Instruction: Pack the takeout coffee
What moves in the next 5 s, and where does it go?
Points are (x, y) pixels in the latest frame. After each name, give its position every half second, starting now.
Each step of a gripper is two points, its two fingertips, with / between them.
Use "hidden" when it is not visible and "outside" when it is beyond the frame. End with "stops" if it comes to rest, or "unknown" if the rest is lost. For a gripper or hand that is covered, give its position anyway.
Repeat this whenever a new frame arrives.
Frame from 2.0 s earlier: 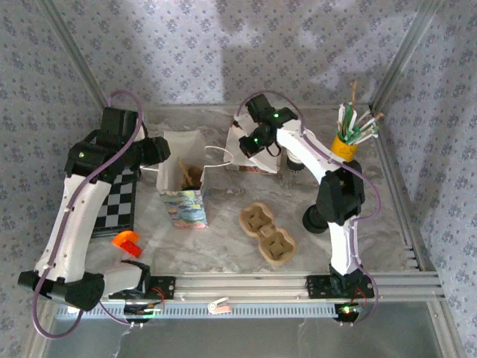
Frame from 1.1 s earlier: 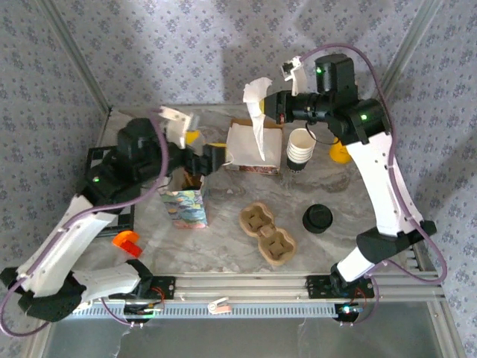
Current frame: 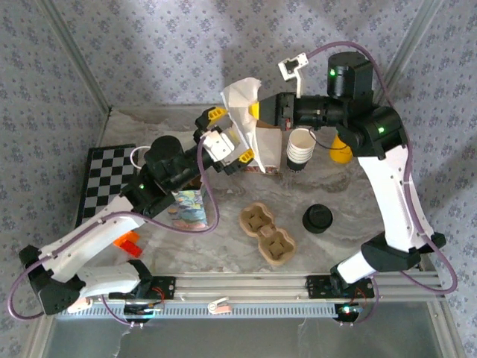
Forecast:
white paper napkin: (244, 118) (248, 118) (249, 109) (251, 96) (240, 87) (224, 105) (185, 133) (188, 151) (185, 169) (182, 172) (180, 170)
robot's left gripper: (227, 113)/(251, 145) (234, 102)/(258, 129) (203, 110)/(230, 130) (196, 126)/(213, 114) (209, 118)/(217, 99) (173, 130)/(186, 115) (132, 154)/(151, 142) (129, 160)/(150, 149) (126, 160)/(147, 149) (123, 161)/(145, 150) (120, 164)/(143, 153)
robot's right gripper: (250, 110)/(251, 110) (245, 109)/(245, 109) (258, 93)/(258, 93) (255, 84)/(255, 84) (247, 72)/(247, 72) (223, 91)/(223, 91) (186, 118)/(186, 119) (193, 140)/(193, 140) (189, 154)/(189, 154) (182, 160)/(193, 159) (175, 162)/(190, 155)

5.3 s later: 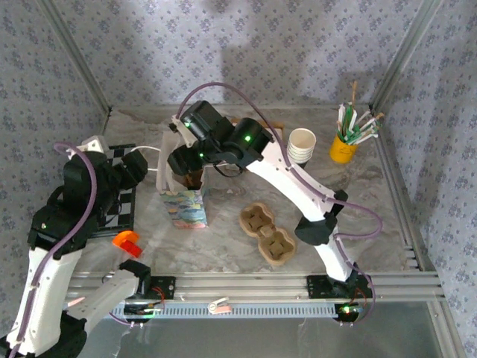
white paper napkin: (254, 145) (254, 145) (254, 145) (254, 145) (254, 145) (254, 145) (254, 145) (254, 145) (254, 140) (256, 131) (255, 134)
robot's left gripper: (114, 168)/(137, 156) (131, 165)/(149, 157) (169, 160)/(179, 157) (182, 164)/(193, 162) (158, 148)/(173, 145) (150, 155)/(166, 152) (149, 155)/(166, 151) (149, 155)/(166, 151) (150, 154)/(167, 151) (170, 146)/(197, 154) (220, 134)/(243, 160)
robot's right gripper: (174, 164)/(188, 156) (181, 165)/(192, 158) (199, 141)/(212, 134) (224, 143)/(237, 140) (243, 150)/(260, 144) (235, 163)/(251, 153) (231, 169)/(242, 159) (238, 160)/(241, 158) (242, 142)/(242, 142) (260, 114)/(260, 114) (261, 117)/(261, 117)

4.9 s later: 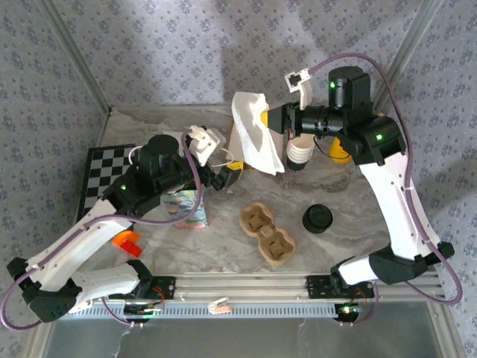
white paper napkin: (256, 134) (251, 133) (251, 140) (251, 146) (250, 150) (245, 144) (236, 141) (209, 148) (182, 156) (183, 167) (184, 170)
robot's left gripper: (216, 136)/(240, 161) (235, 117)/(259, 148) (227, 108)/(254, 136) (210, 104)/(233, 140) (229, 110)/(247, 145) (245, 130)/(250, 139) (221, 122)/(222, 123) (165, 124)/(166, 124) (171, 138)/(172, 138) (182, 158)/(186, 158) (171, 146)/(184, 145)
robot's right gripper: (262, 116)/(263, 116) (249, 120)/(249, 120) (249, 115)/(249, 115) (257, 120)/(257, 120) (247, 133)/(247, 133) (242, 132)/(242, 132) (248, 128)/(256, 122) (243, 137)/(257, 134) (239, 139)/(254, 138) stops

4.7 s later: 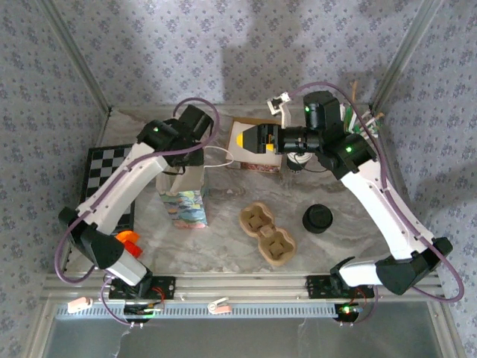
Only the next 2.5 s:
robot's left gripper: (179, 156)/(193, 156) (172, 148)/(182, 147) (188, 162)/(190, 162) (157, 132)/(176, 130) (73, 198)/(100, 177) (115, 197)/(140, 185)
robot's right gripper: (238, 140)/(253, 140) (239, 138)/(254, 139) (242, 139)/(257, 141) (269, 133)/(288, 138) (338, 177)/(365, 190) (329, 181)/(355, 187)

